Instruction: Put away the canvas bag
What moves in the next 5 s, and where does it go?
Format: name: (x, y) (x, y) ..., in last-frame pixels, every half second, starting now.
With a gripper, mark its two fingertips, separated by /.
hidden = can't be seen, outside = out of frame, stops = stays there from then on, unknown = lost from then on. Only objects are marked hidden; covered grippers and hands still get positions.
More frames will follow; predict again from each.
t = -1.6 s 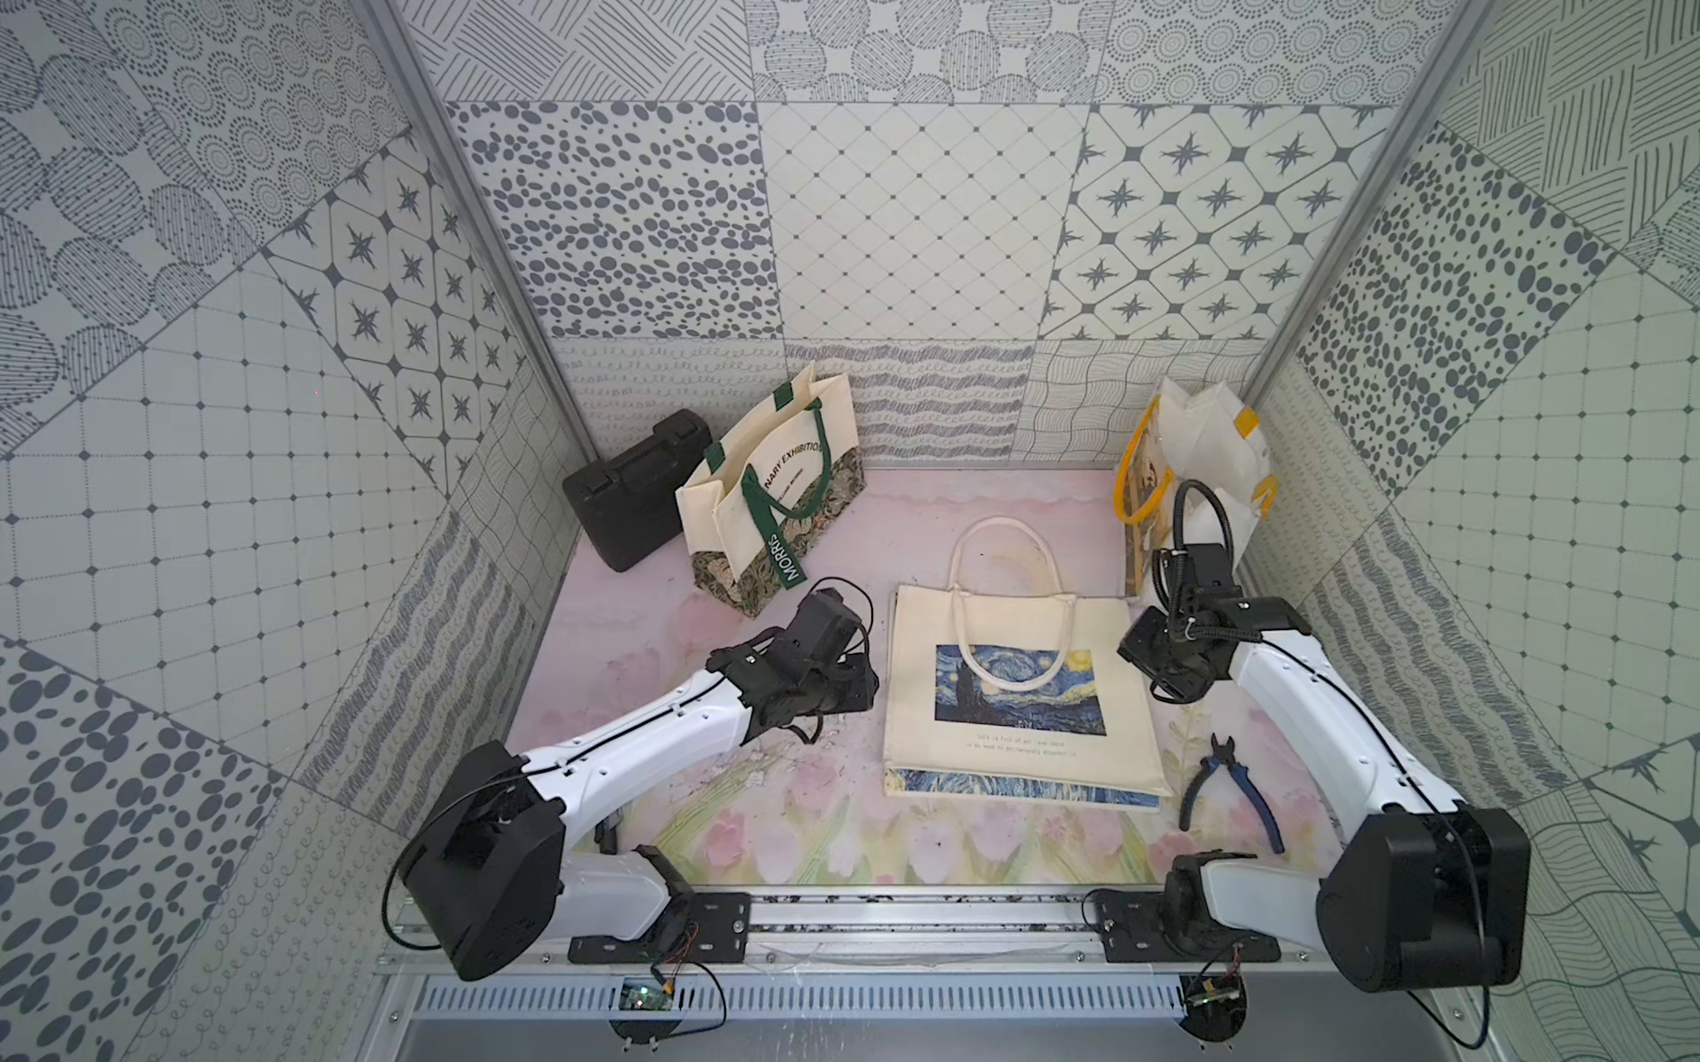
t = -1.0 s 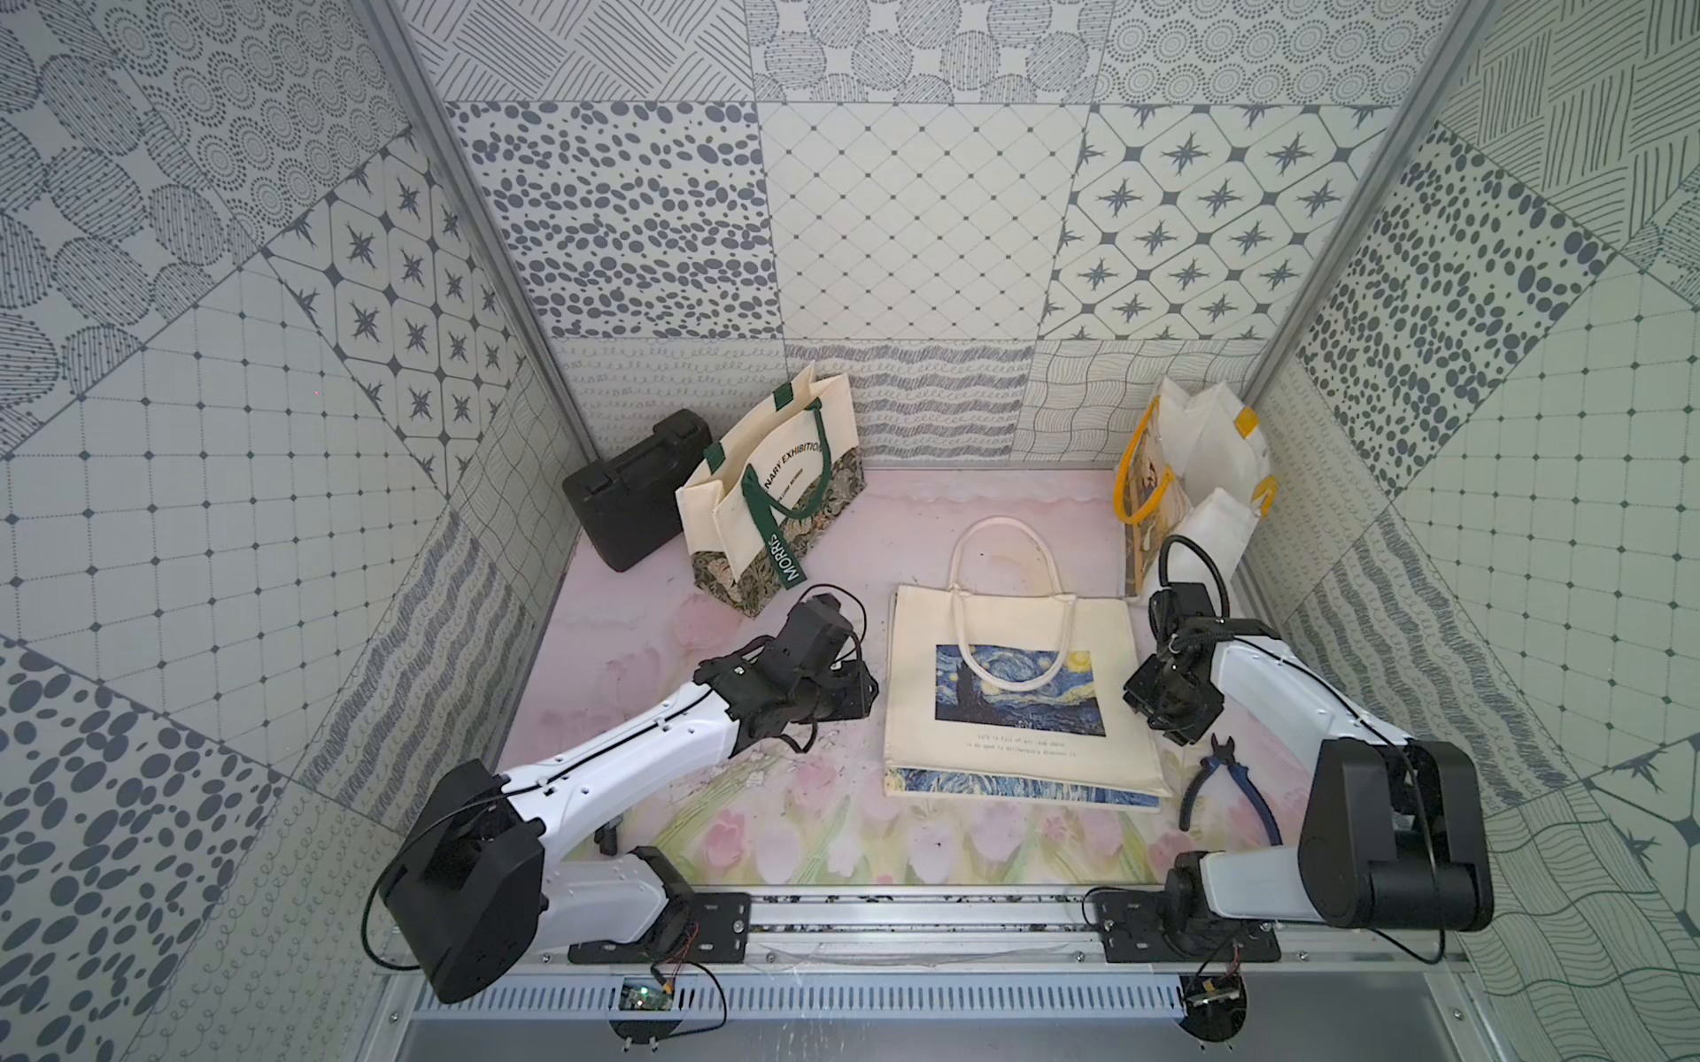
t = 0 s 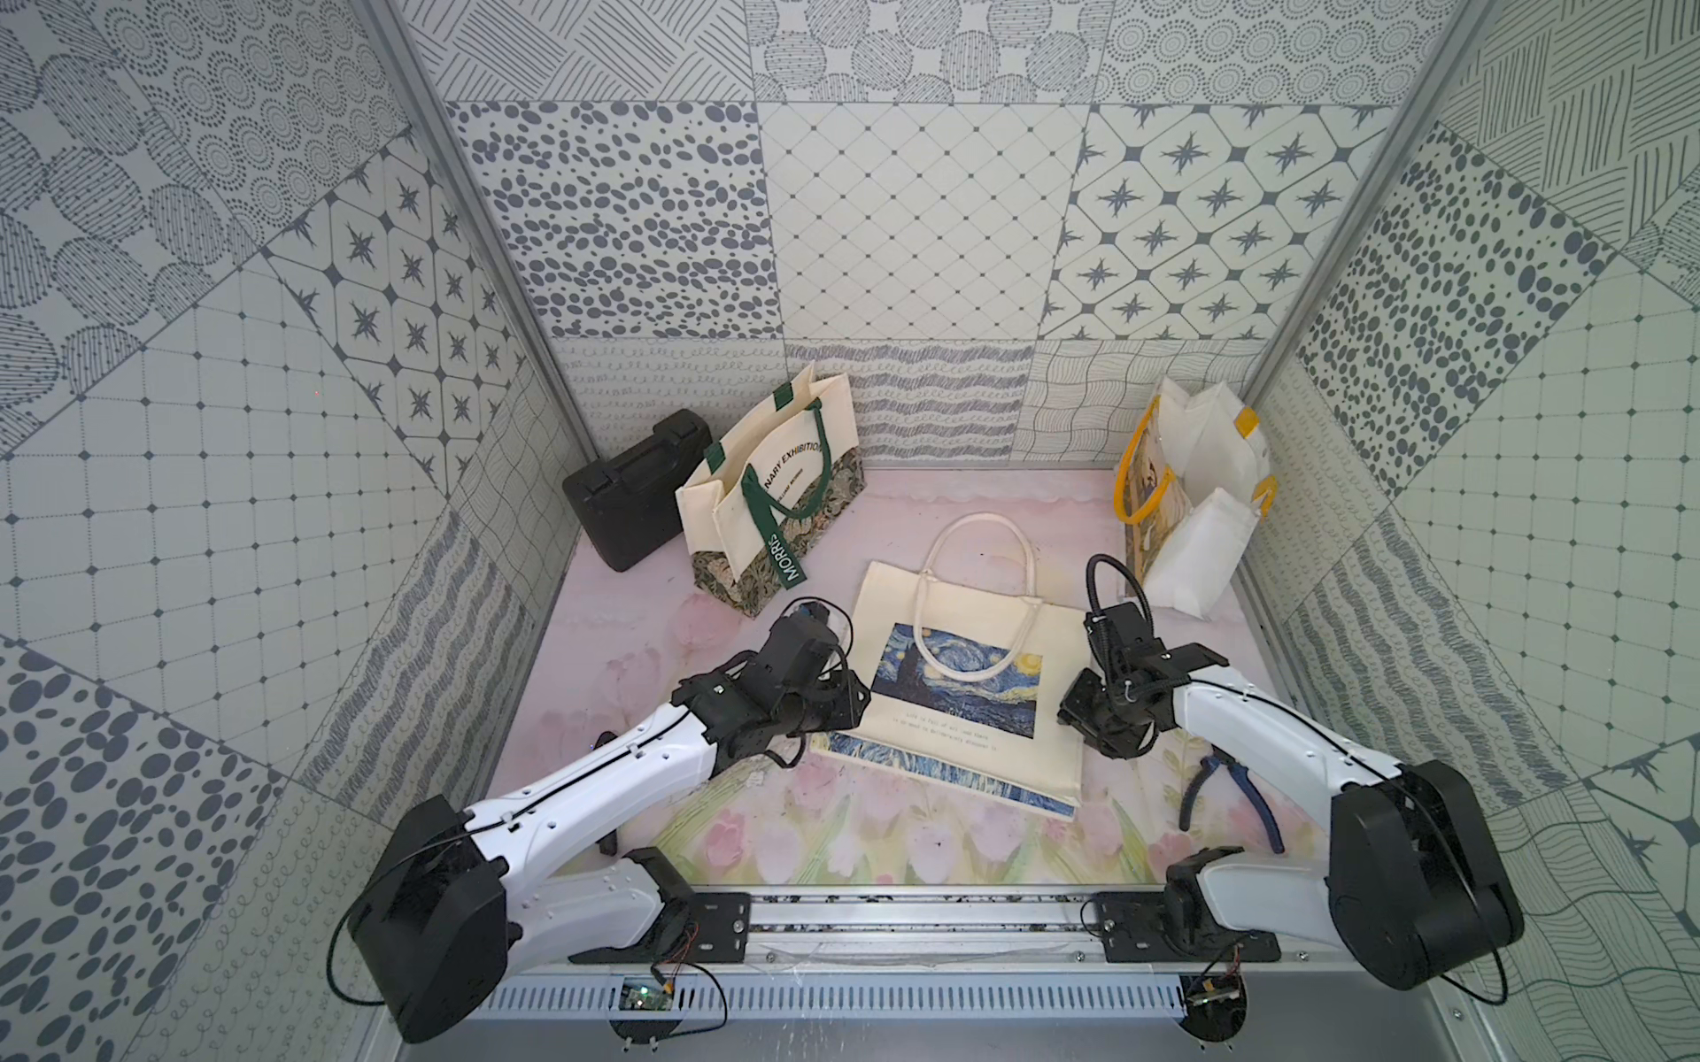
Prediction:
robot's left gripper: (847, 698)/(869, 696) (847, 700)/(869, 697) (841, 702)/(863, 700) (839, 709)/(860, 706) (838, 711)/(859, 708) (837, 714)/(859, 711) (837, 710)/(862, 707) (885, 720)/(907, 719) (913, 738)/(932, 735) (881, 748)/(900, 743) (846, 745)/(865, 738)
robot's right gripper: (1063, 718)/(1087, 738) (1068, 665)/(1090, 683) (1027, 662)/(1028, 662) (1018, 671)/(1018, 671) (997, 673)/(997, 673) (979, 629)/(979, 629) (1021, 518)/(1021, 518) (975, 693)/(975, 693) (944, 753)/(944, 753) (980, 775)/(980, 775) (1018, 778)/(1018, 778)

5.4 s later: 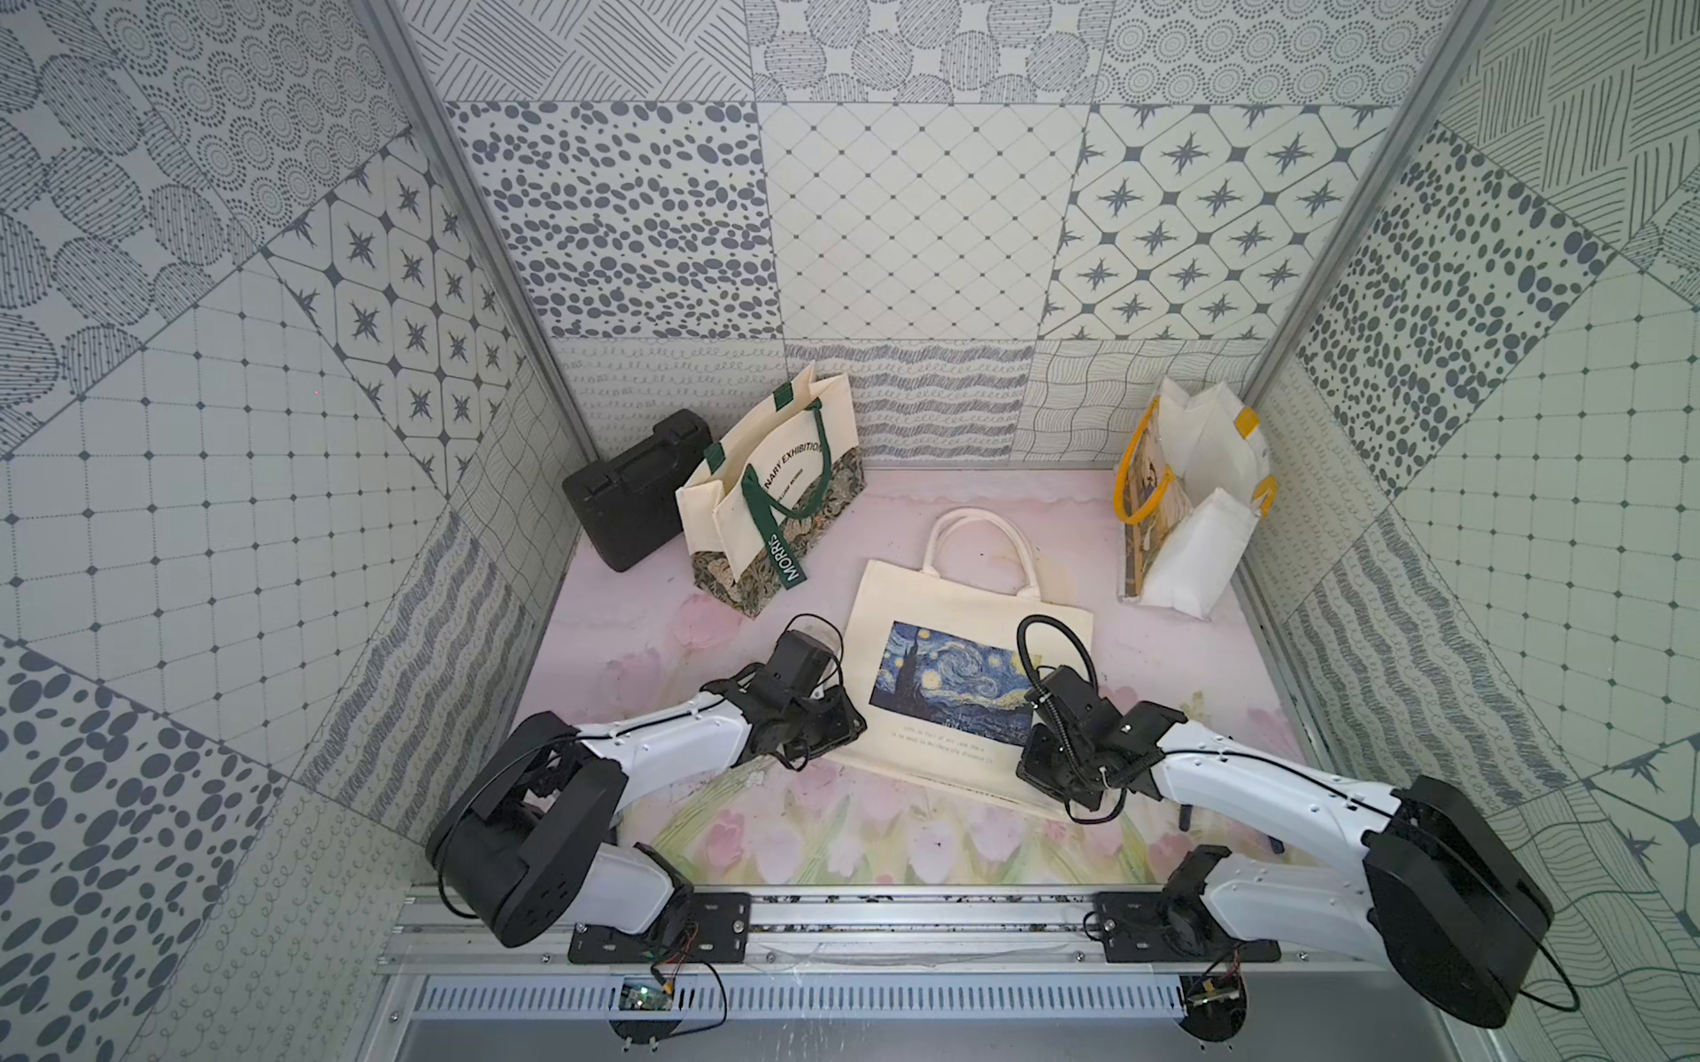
cream Starry Night canvas tote: (962, 677) (960, 677) (959, 677) (959, 677) (959, 677) (951, 673) (943, 684) stops
robot's left gripper: (844, 735)/(864, 726) (881, 691)/(898, 684) (892, 641)/(908, 634) (848, 600)/(871, 592) (819, 670)/(845, 666) (824, 683)/(848, 678) (815, 724)/(838, 717) (807, 748)/(830, 740) (804, 739)/(829, 732) (805, 732)/(831, 725) (803, 715)/(831, 709)
robot's right gripper: (1034, 776)/(1034, 776) (994, 716)/(994, 717) (1054, 654)/(1054, 654) (1079, 647)/(1088, 654) (1068, 707)/(1089, 722) (1054, 696)/(1073, 711) (1047, 681)/(1065, 695) (1035, 678)/(1053, 692) (1033, 688)/(1051, 701) (1033, 688)/(1052, 701) (1048, 690)/(1069, 703)

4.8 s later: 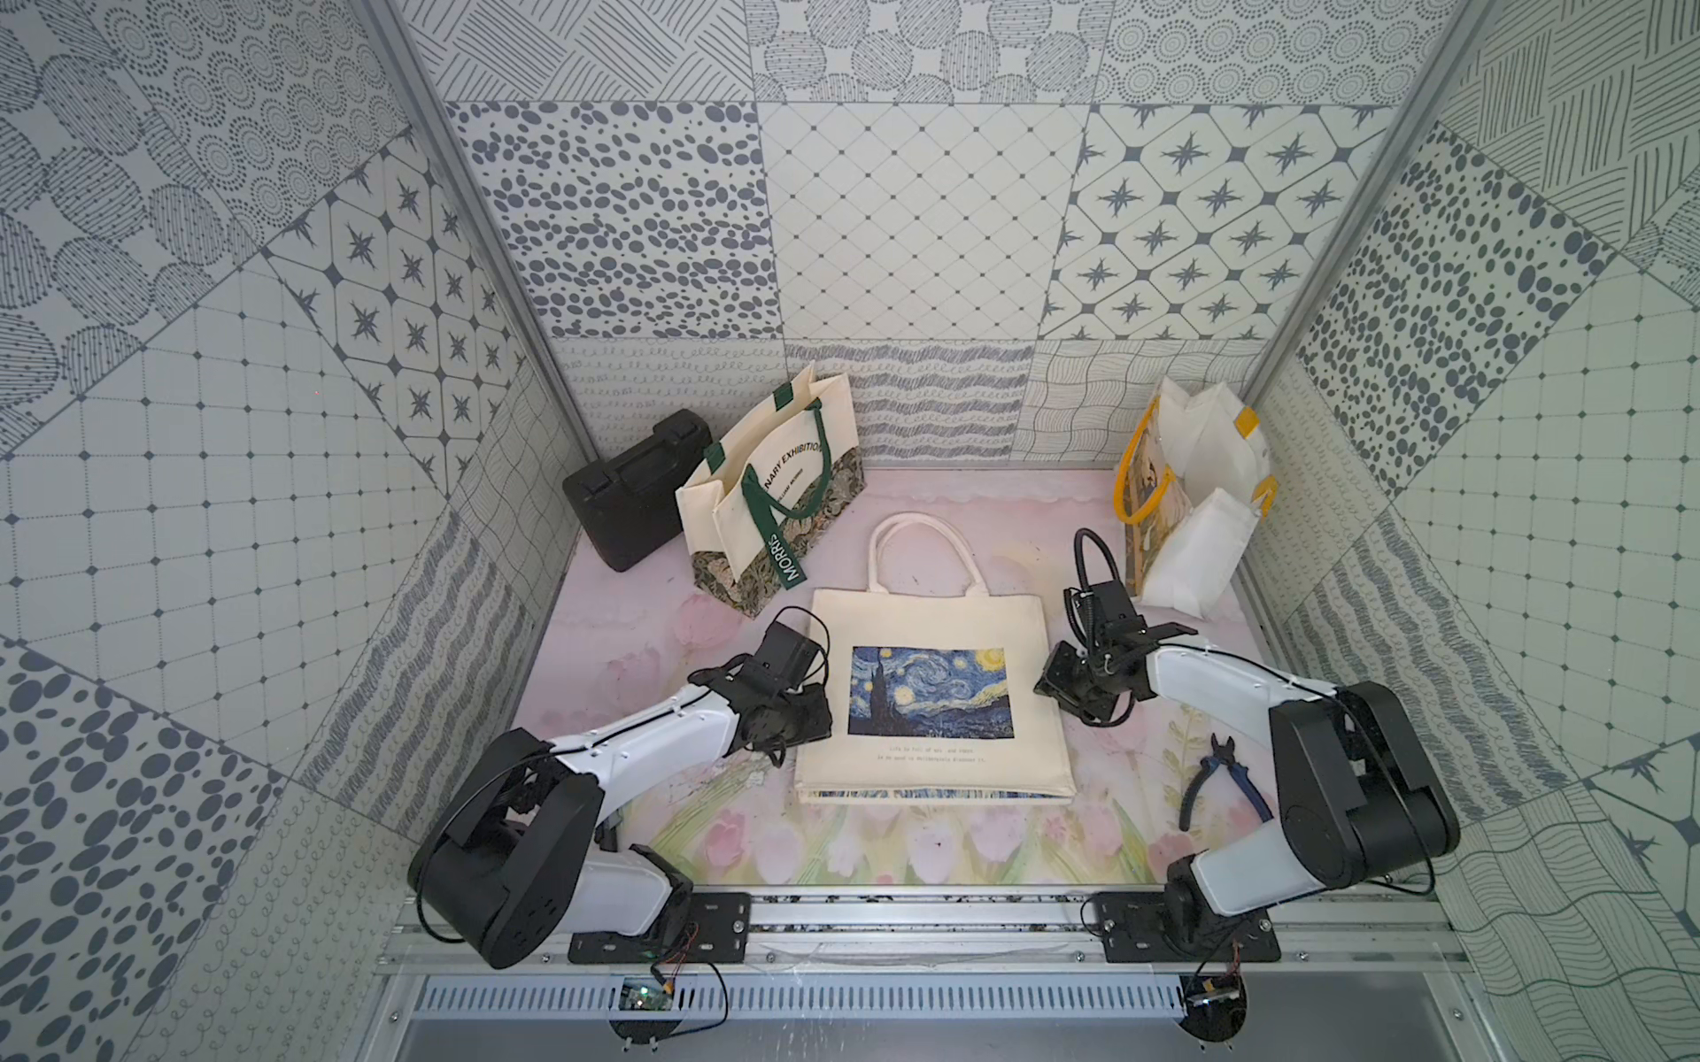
robot's left gripper: (805, 727)/(831, 720) (787, 693)/(815, 687) (779, 678)/(807, 673) (794, 673)/(820, 668) (810, 677)/(836, 672) (817, 680)/(842, 675) (817, 684)/(842, 679) stops
robot's right gripper: (1036, 689)/(1055, 703) (1074, 631)/(1098, 643) (1116, 532)/(1172, 550) (1199, 497)/(1275, 530) (1241, 515)/(1300, 564) (1216, 516)/(1255, 564) (1227, 492)/(1250, 521) (1216, 489)/(1244, 526) (1152, 500)/(1198, 529) (1194, 505)/(1258, 539) (1216, 498)/(1261, 535)

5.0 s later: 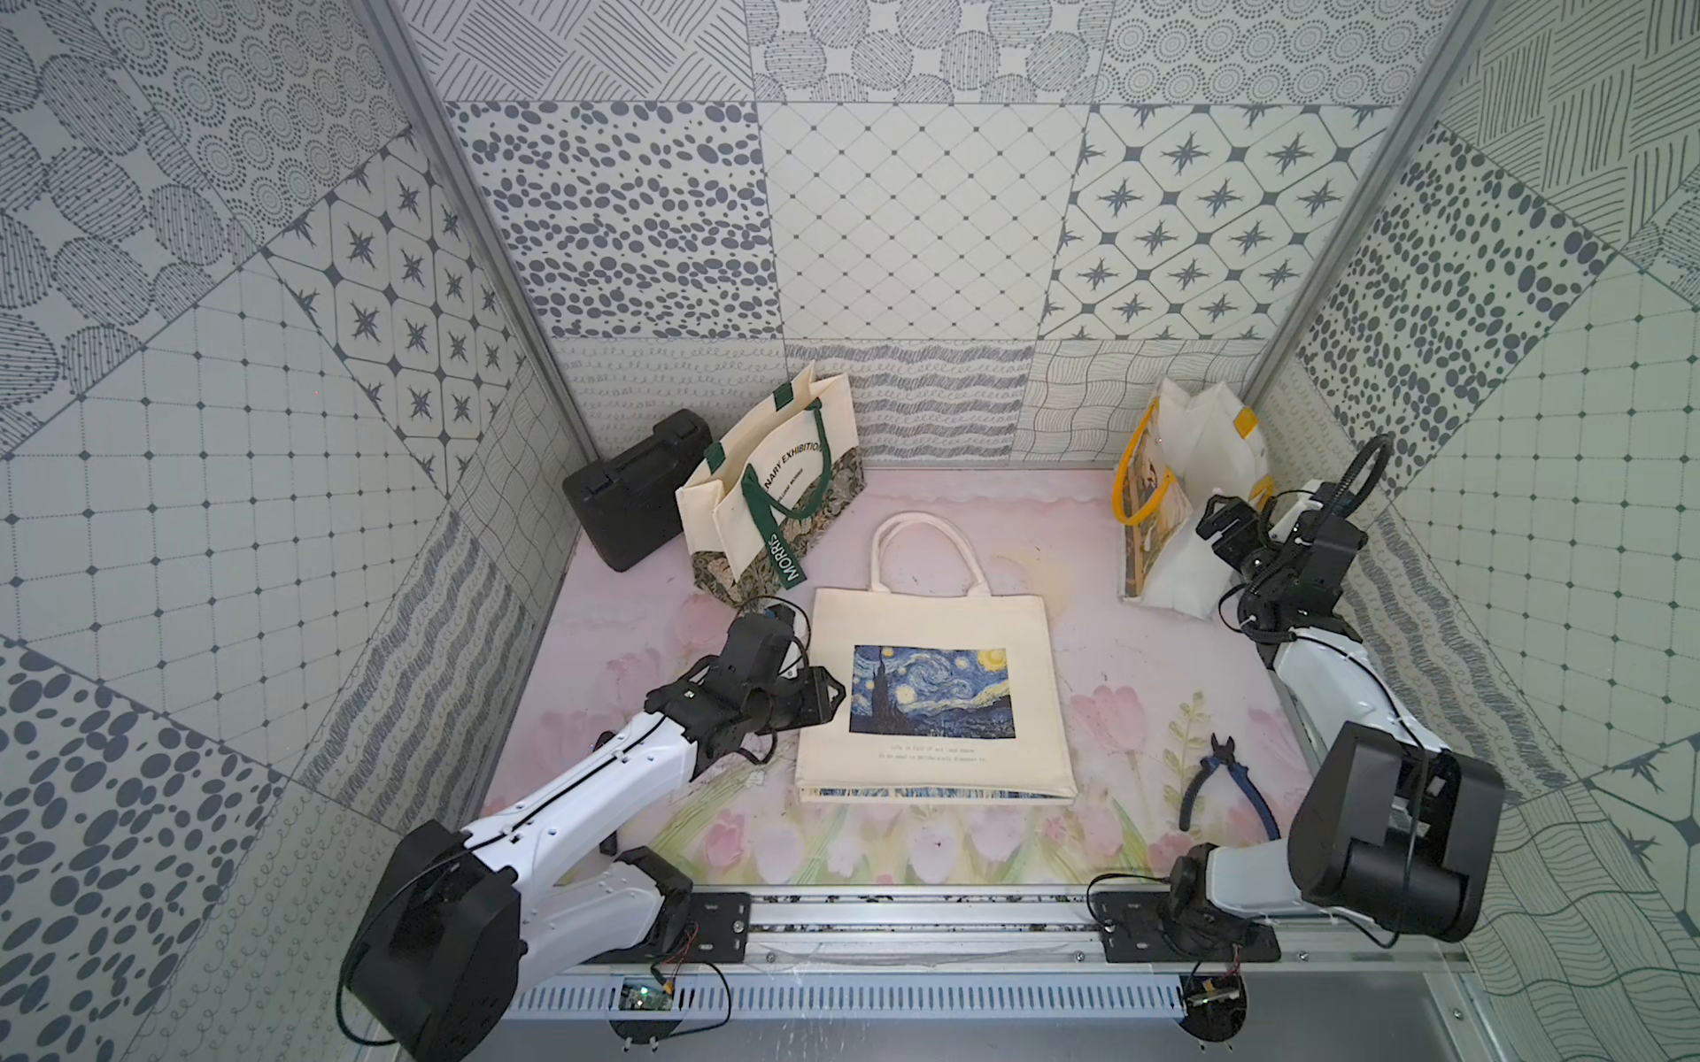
white bag with yellow handles: (1190, 494) (1182, 495) (1175, 496) (1168, 496) (1158, 495) (1130, 498) (1075, 499) (1017, 566) (1013, 576) stops
robot's left gripper: (818, 697)/(843, 692) (820, 693)/(845, 689) (819, 692)/(843, 688) (816, 696)/(840, 692) (814, 700)/(839, 695) (814, 697)/(838, 693) (842, 685)/(866, 683) (893, 676)/(920, 685) (905, 673)/(932, 685) (919, 667)/(953, 688) (896, 638)/(946, 667)
robot's right gripper: (1218, 499)/(1265, 536) (1193, 487)/(1227, 515) (1131, 493)/(1184, 513) (1126, 513)/(1178, 535) (1159, 513)/(1165, 515) (1149, 515)/(1153, 516) (1113, 497)/(1117, 498) (1024, 565)/(1028, 566) (999, 579)/(1003, 580) (972, 586)/(976, 588) (955, 596)/(958, 597)

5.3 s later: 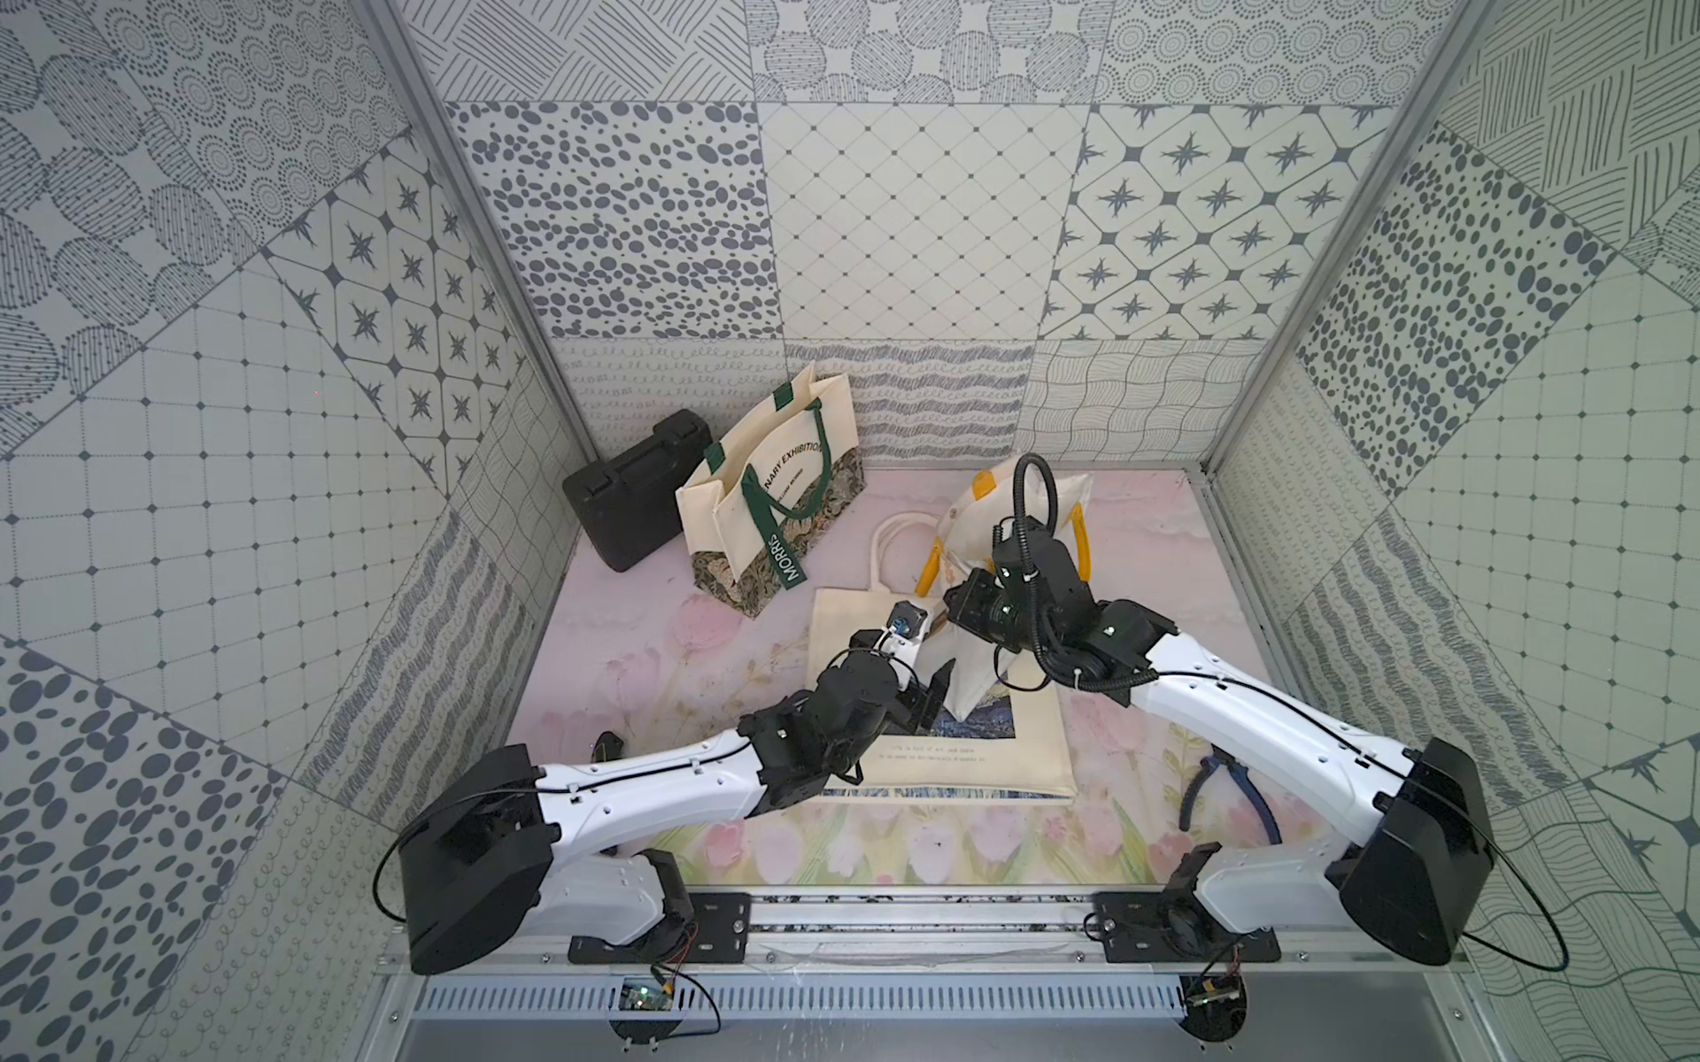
white bag with yellow handles: (1004, 584) (1004, 589) (1009, 584) (1007, 581) (1009, 579) (1013, 588) (1017, 597) (1017, 613) (1024, 620) stops
robot's left gripper: (900, 630)/(952, 660) (920, 606)/(972, 635) (949, 614)/(962, 622) (931, 615)/(961, 632) (946, 630)/(949, 632) (965, 636)/(968, 638) (973, 649)/(981, 654) (955, 636)/(985, 652) (985, 641)/(986, 642) (974, 650)/(975, 652) (963, 656)/(965, 657)
robot's right gripper: (945, 596)/(948, 598) (948, 604)/(952, 606) (958, 596)/(961, 598) (973, 571)/(976, 574) (983, 566)/(986, 568) (986, 558)/(989, 560) (978, 561)/(981, 563) (961, 626)/(965, 627) (964, 619)/(968, 620) (969, 613)/(994, 623) (995, 601)/(1025, 616)

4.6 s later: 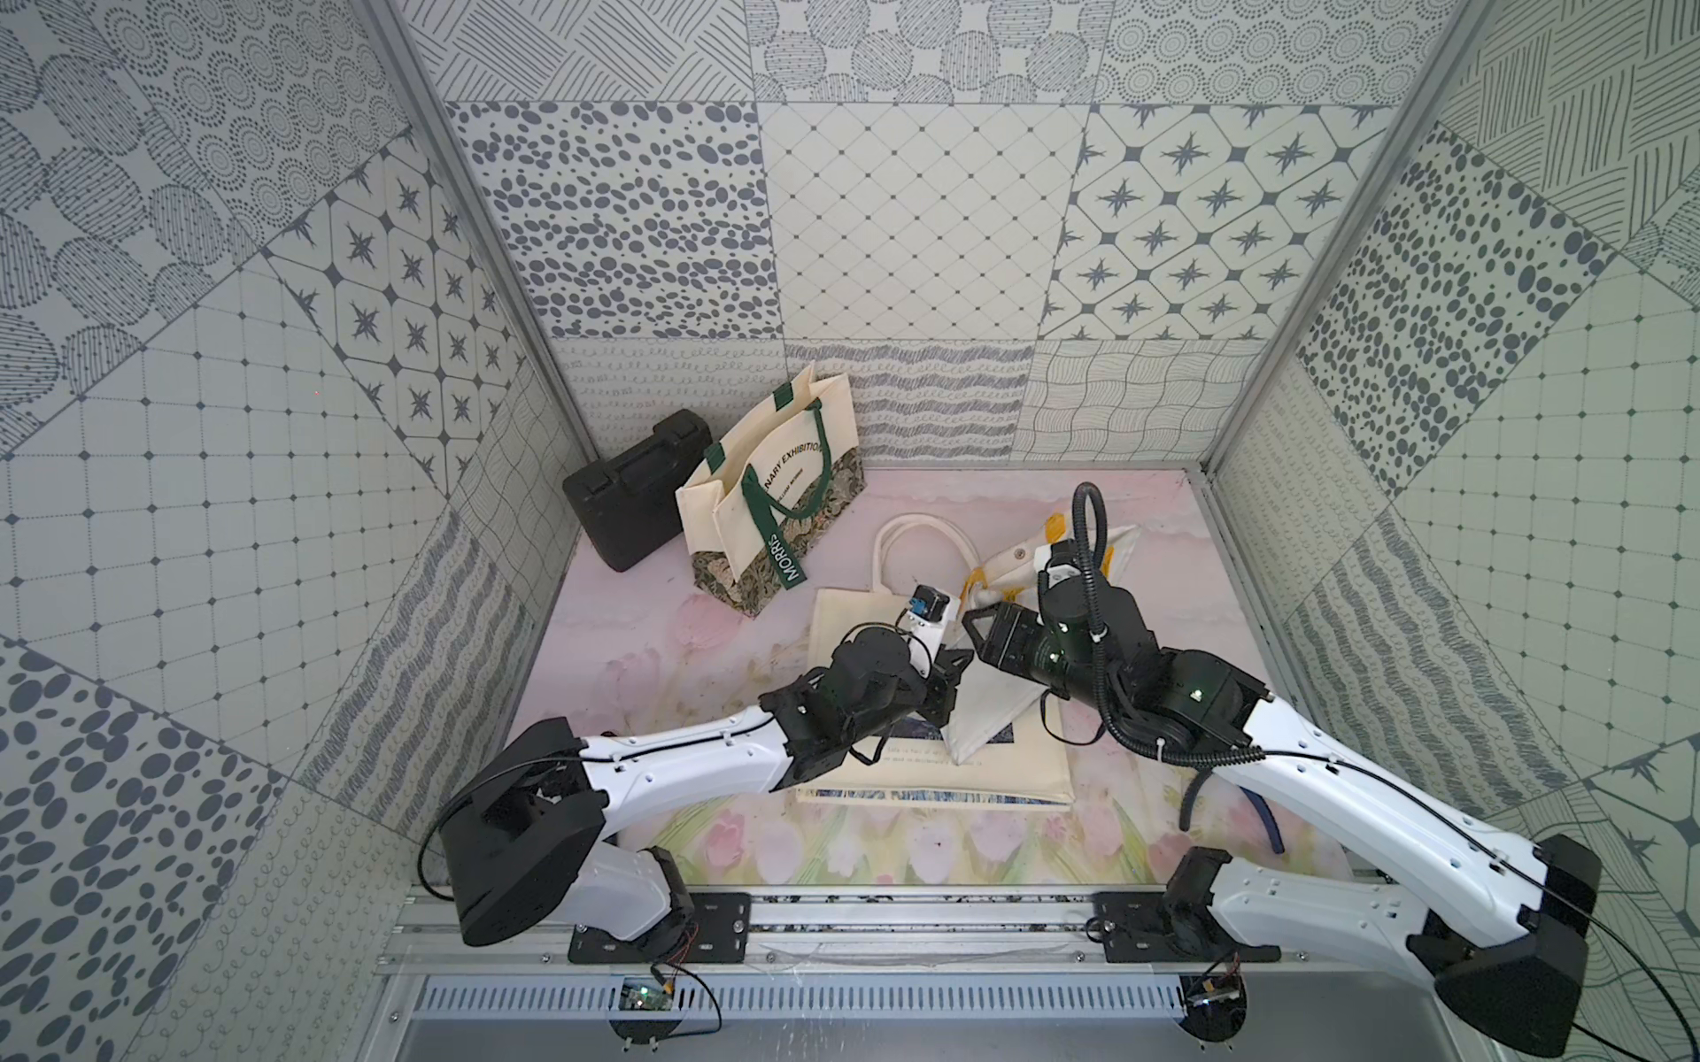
robot's right gripper: (968, 614)/(997, 626) (1002, 602)/(1031, 618) (1037, 621)/(1060, 639) (1022, 547)/(1049, 569) (1016, 549)/(1049, 567) (1013, 564)/(1041, 575) (1047, 585)/(1048, 585) (1053, 613)/(1054, 613) (1063, 607)/(1093, 617) (1057, 561)/(1112, 590) (1050, 524)/(1101, 559)

